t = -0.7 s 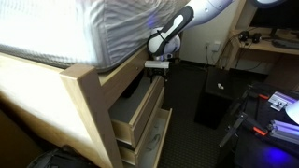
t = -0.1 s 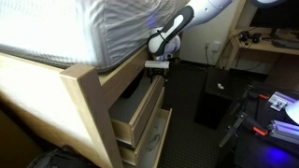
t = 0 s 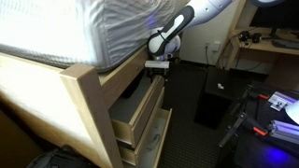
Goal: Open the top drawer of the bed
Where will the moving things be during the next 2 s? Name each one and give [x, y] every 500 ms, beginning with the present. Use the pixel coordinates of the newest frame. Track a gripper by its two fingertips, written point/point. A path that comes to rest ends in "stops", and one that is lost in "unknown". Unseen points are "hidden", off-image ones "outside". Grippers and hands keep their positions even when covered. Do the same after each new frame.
light wooden drawer: [124, 104] [131, 105] [138, 107] [145, 109] [151, 110]
robot gripper: [151, 83]/[166, 82] [160, 85]/[175, 83] [169, 88]/[184, 84] [177, 90]/[192, 85] [184, 91]/[199, 86]

